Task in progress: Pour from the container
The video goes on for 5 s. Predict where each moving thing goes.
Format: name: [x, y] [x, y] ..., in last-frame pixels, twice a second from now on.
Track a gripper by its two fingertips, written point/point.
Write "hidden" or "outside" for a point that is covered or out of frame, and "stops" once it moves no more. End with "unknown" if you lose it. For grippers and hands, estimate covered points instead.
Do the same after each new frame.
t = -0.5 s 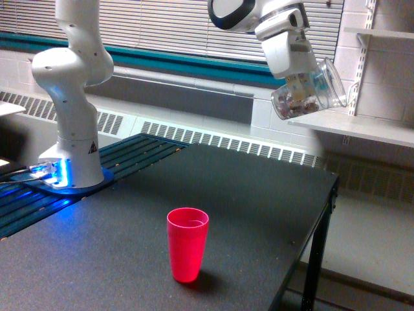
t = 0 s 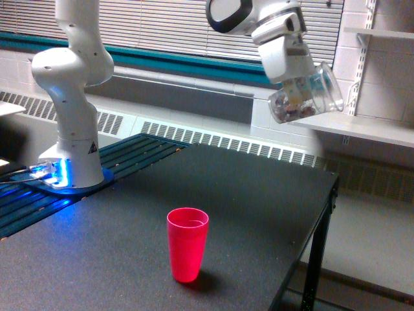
clear plastic cup: [307, 95] [270, 114] [234, 132] [197, 150] [164, 168] [153, 175] [146, 181] [145, 181] [151, 178] stops
small wrapped candies: [298, 111] [261, 128] [223, 146] [184, 161] [153, 177] [143, 183] [136, 188] [136, 188] [143, 185] stops
gripper: [298, 102]/[299, 102] [272, 113]/[274, 112] [230, 133]/[232, 133] [195, 151]/[197, 151] [160, 169]/[162, 169] [151, 175]/[154, 175] [142, 182]/[145, 182] [142, 180]/[144, 180] [149, 176]/[151, 177] stops

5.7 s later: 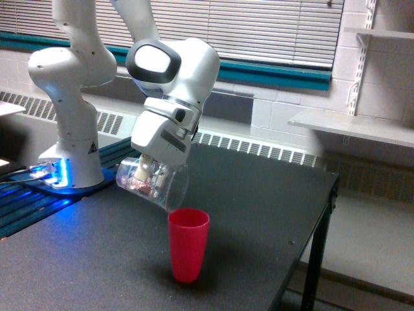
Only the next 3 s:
clear plastic cup: [153, 183] [154, 182] [155, 181] [156, 180] [158, 180] [161, 181] [162, 182]
small wrapped candies: [140, 185] [141, 184] [142, 184] [142, 183] [145, 181] [157, 188] hidden
gripper: [152, 180]/[153, 180] [153, 177]/[154, 177] [155, 175]/[156, 176] [154, 178]/[155, 179] [158, 176]/[159, 177] [160, 178]/[161, 179] [162, 180]/[163, 180]

